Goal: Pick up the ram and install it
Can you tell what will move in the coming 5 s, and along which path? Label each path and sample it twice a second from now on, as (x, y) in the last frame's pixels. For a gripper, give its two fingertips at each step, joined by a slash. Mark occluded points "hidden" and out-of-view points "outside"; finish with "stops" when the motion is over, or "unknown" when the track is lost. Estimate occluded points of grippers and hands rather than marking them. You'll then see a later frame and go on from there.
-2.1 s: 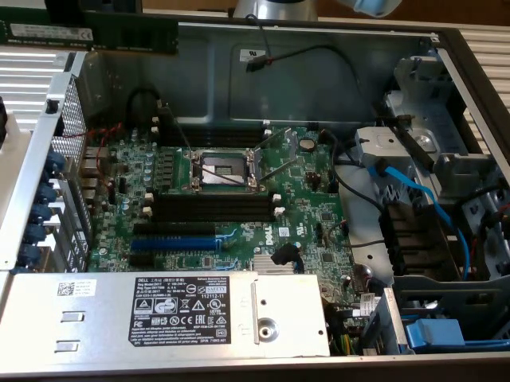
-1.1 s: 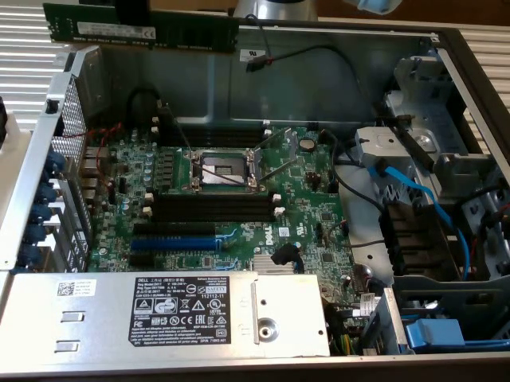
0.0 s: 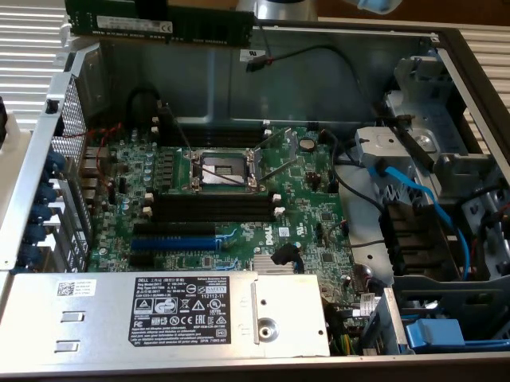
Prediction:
green RAM stick: (160, 22) (179, 17) (190, 11) (199, 3) (211, 1) (218, 0) stops
gripper: (157, 13)/(157, 14) (176, 8)/(176, 9) outside/(187, 1) outside outside outside outside stops

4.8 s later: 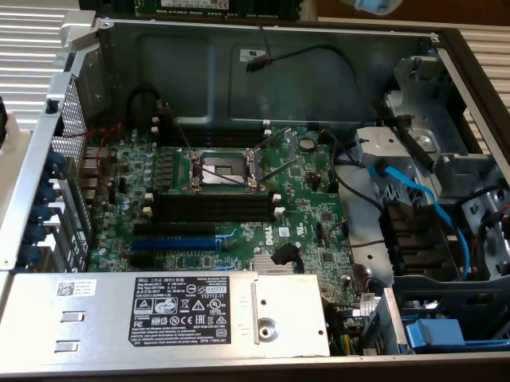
green RAM stick: (218, 1) (214, 0) (213, 0) (213, 3) (213, 18) (212, 33) (211, 47) (211, 58) (214, 77) (219, 100) (214, 101)
gripper: outside outside outside outside (209, 9)/(209, 10) (209, 23)/(209, 24) (208, 38)/(208, 39) (207, 47)/(207, 48) (212, 68)/(212, 70) (216, 92)/(216, 93) (214, 98)/(214, 99)

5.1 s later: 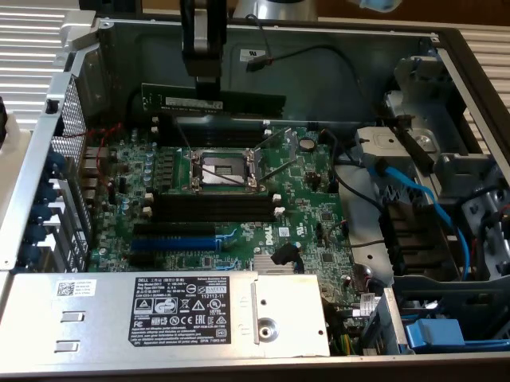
green RAM stick: (213, 101) (211, 103) (210, 106) (213, 110) (212, 118) (211, 128) (212, 138) (216, 146) (218, 161) (219, 172) (221, 174)
gripper: (211, 96)/(211, 98) (205, 96)/(205, 97) (209, 99)/(209, 101) (209, 103)/(209, 104) (208, 111)/(208, 112) (208, 120)/(207, 122) (208, 131)/(208, 133) (211, 140)/(211, 141) (213, 153)/(213, 155) (215, 167)/(215, 169) (218, 170)/(218, 171)

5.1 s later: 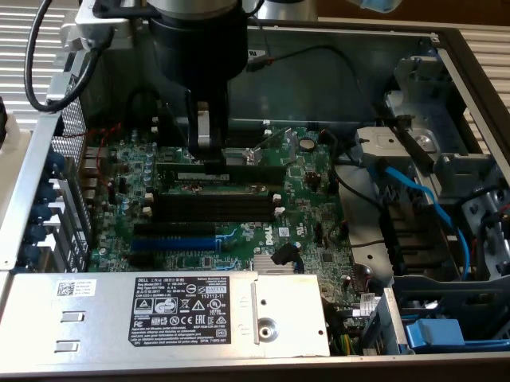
green RAM stick: (222, 174) (220, 177) (219, 180) (218, 183) (216, 185) (216, 187) (215, 189) (216, 191) stops
gripper: (218, 169)/(217, 171) (215, 171)/(215, 173) (214, 174)/(214, 175) (214, 178)/(214, 179) (213, 180)/(213, 181) (211, 182)/(211, 183) (213, 184)/(213, 185) (213, 187)/(213, 188) stops

